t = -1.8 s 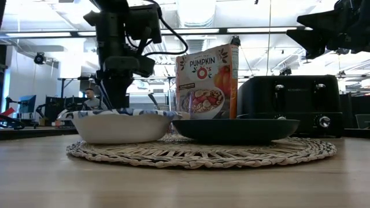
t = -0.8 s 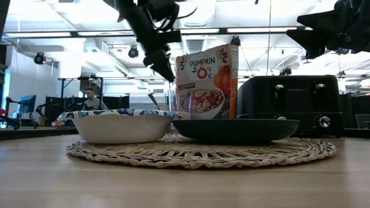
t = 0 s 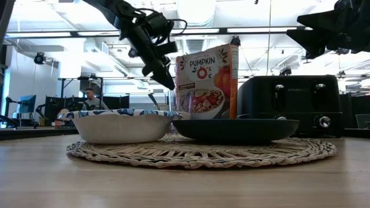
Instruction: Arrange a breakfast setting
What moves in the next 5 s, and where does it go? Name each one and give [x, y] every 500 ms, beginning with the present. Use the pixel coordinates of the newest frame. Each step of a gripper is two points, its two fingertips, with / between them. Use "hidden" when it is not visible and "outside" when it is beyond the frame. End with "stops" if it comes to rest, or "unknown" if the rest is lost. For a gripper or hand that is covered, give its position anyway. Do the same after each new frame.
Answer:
clear glass with white contents: [179, 112] [179, 112] [175, 110] [178, 102] [183, 94] [199, 86] [174, 101] [160, 105] [164, 105] stops
left gripper: [172, 90]/[175, 87] [174, 99]/[177, 95] [174, 100]/[177, 97] [176, 88]/[180, 86] [179, 79]/[183, 76] [194, 69]/[198, 66] [172, 83]/[176, 81] [158, 85]/[162, 83] [164, 86]/[168, 83] [162, 86]/[167, 83] [164, 75]/[168, 74]

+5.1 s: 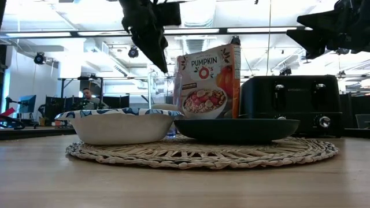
left gripper: [164, 73]/[168, 72] [157, 43]/[161, 41] [121, 36]/[124, 34] [129, 44]/[132, 40] [130, 44]/[134, 40] [130, 41]/[134, 38] [129, 43]/[132, 40] [127, 48]/[129, 44] [124, 50]/[127, 46] stops
right gripper: [286, 32]/[297, 20] [286, 32]/[297, 20] [286, 32]/[297, 20] [289, 24]/[298, 9] [288, 24]/[295, 7] [287, 26]/[292, 7] [276, 35]/[275, 23] [258, 50]/[248, 48] [243, 56]/[239, 35] [240, 64]/[237, 42] [239, 73]/[236, 54]

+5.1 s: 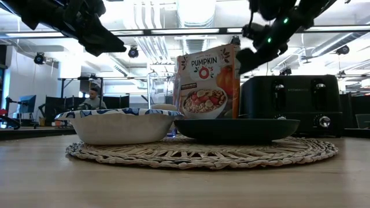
Pumpkin O's cereal bag: [208, 91] [208, 91] [206, 91] [203, 92] [203, 92] [202, 92] [203, 92] [205, 78] [207, 55] [207, 38] [206, 23]
left gripper: [124, 53]/[127, 49] [124, 53]/[127, 49] [125, 52]/[127, 49] [125, 52]/[128, 49] [125, 52]/[128, 49] [125, 52]/[128, 49] [125, 52]/[128, 49] [127, 48]/[129, 44] [130, 41]/[130, 36] [134, 34]/[133, 28] [138, 27]/[137, 21]
right gripper: [239, 75]/[236, 56] [232, 87]/[228, 87] [227, 85]/[219, 86] [223, 87]/[212, 88] [224, 87]/[214, 88] [222, 87]/[216, 87] [222, 87]/[219, 88] [225, 70]/[222, 70] [229, 42]/[227, 41] outside outside

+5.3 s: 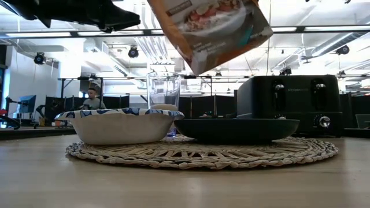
Pumpkin O's cereal bag: [205, 14] [196, 9] [186, 6] [181, 7] [178, 5] [176, 1] [143, 0] [91, 10] [55, 28] [49, 32] [38, 28]
left gripper: [140, 23]/[139, 16] [151, 10]/[149, 5] [155, 2]/[153, 0] [153, 0]/[152, 0] [151, 0]/[150, 0] outside outside outside outside outside outside
right gripper: outside outside outside outside outside outside outside [245, 31]/[242, 5] [249, 51]/[242, 26] [267, 52]/[253, 39] [260, 58]/[252, 51]

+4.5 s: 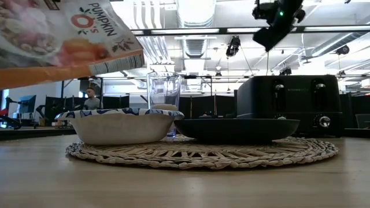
Pumpkin O's cereal bag: [49, 32] [38, 28] [28, 9] [27, 3] [33, 18] [36, 23] [40, 25] [45, 30] [51, 35] [86, 32] [87, 32]
left gripper: outside outside outside outside outside outside [77, 0]/[79, 1] [78, 1]/[80, 2] [79, 2]/[81, 3] [105, 0]/[108, 0] [108, 0]/[110, 0]
right gripper: [267, 52]/[253, 39] [260, 58]/[252, 51] [259, 71]/[255, 67] [264, 75]/[261, 70] stops

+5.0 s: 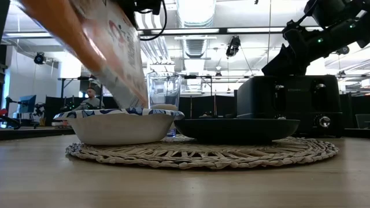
Pumpkin O's cereal bag: [87, 32] [88, 31] [89, 30] [80, 28] [81, 14] [80, 9] [86, 13] [91, 17] [89, 20] [82, 26] [68, 27]

